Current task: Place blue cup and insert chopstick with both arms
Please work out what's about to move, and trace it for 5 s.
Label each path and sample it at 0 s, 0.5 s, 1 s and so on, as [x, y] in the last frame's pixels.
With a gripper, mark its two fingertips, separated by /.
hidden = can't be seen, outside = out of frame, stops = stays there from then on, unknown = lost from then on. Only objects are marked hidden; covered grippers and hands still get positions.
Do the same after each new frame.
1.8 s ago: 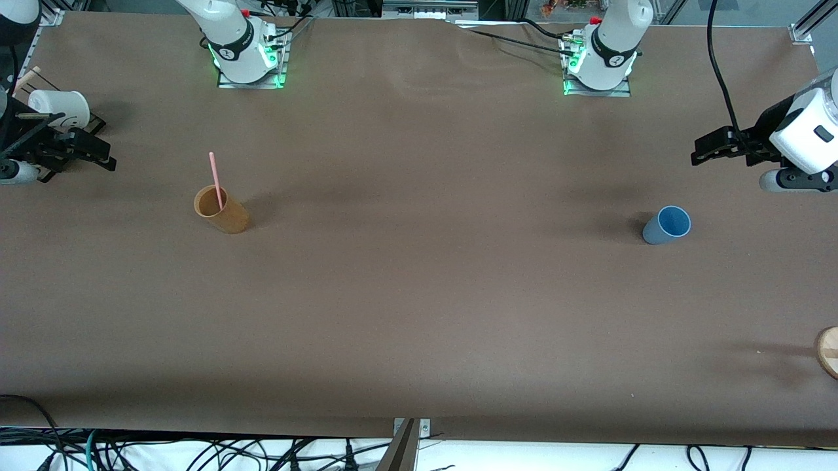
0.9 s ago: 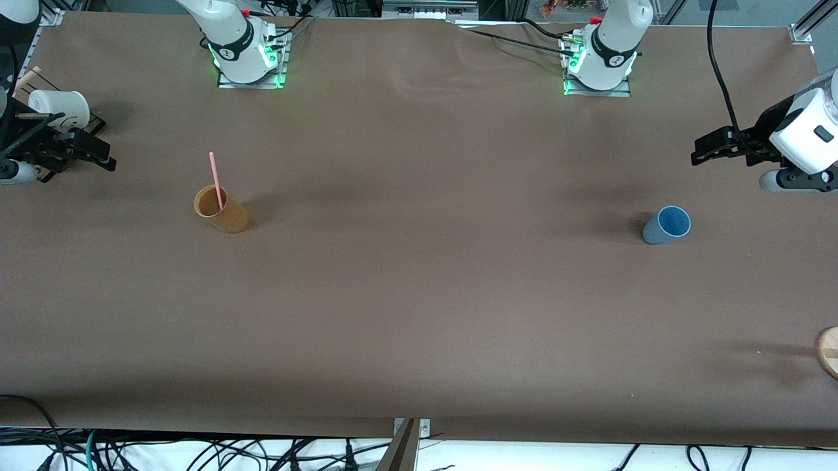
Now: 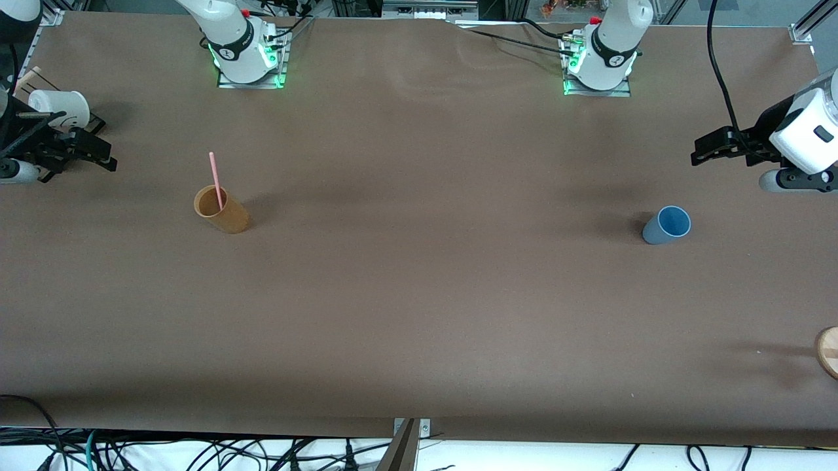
robot's left gripper: [694, 160]/[745, 160] [694, 160]/[745, 160] [694, 160]/[745, 160] [694, 160]/[745, 160] [694, 160]/[745, 161] [696, 187]/[743, 186] [708, 225]/[752, 230] [685, 233]/[723, 236] [678, 222]/[716, 226] [672, 218]/[708, 221] [676, 220]/[690, 221]

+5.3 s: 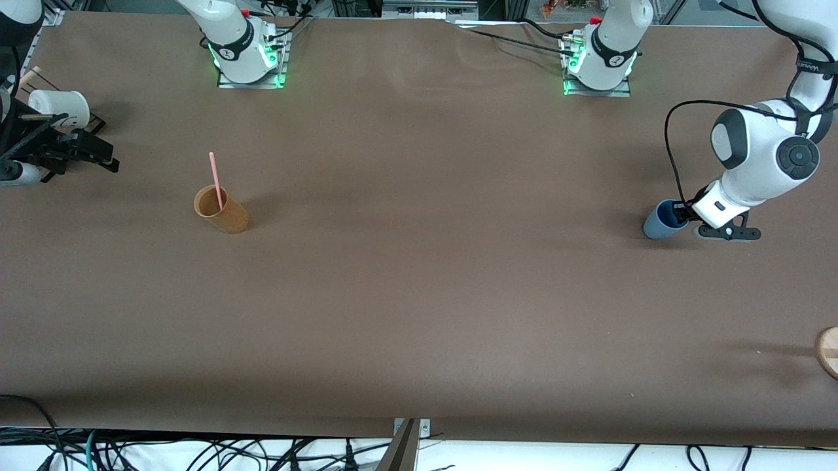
blue cup: [665, 220] [607, 228] [576, 233] hidden hidden [369, 217] stops
robot's left gripper: [680, 220]/[683, 221] [651, 235]/[653, 235] [532, 227]/[534, 228] [428, 220]/[430, 220] [390, 212]/[392, 212] [383, 213]/[385, 213] [371, 219]/[396, 216] [391, 235]/[433, 231] [481, 243]/[527, 241] [594, 230]/[646, 236] [670, 207]/[725, 209]
robot's right gripper: [66, 169]/[115, 168] [66, 169]/[115, 168] [66, 169]/[115, 168] [66, 170]/[115, 168] [66, 170]/[115, 168] [87, 175]/[134, 174] [149, 184]/[189, 189] [180, 174]/[217, 180] [198, 172]/[224, 177] [211, 174]/[222, 176] [212, 176]/[217, 177]

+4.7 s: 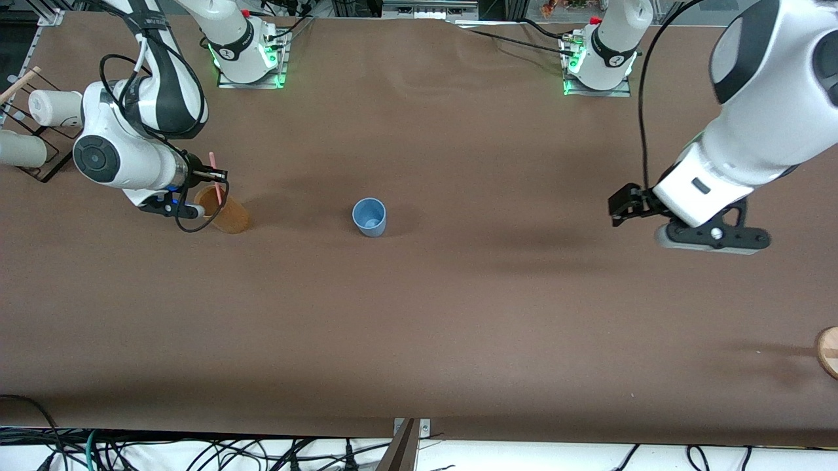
pink chopstick: [217, 187] [215, 185] [204, 170] [219, 149] [313, 139] [341, 163] [365, 185] [367, 189] stops
robot's left gripper: [617, 220]/[670, 225] [695, 191]/[751, 192] [702, 171]/[756, 172] [697, 171]/[748, 172] stops
robot's right gripper: [212, 174]/[220, 176] [211, 174]/[214, 175] [204, 165]/[208, 165] [196, 132]/[200, 133] [311, 124]/[315, 125] [362, 151]/[365, 151] [360, 168]/[363, 169] [346, 177]/[366, 181] [265, 188]/[307, 198] [141, 177]/[189, 177] [118, 161]/[166, 160]

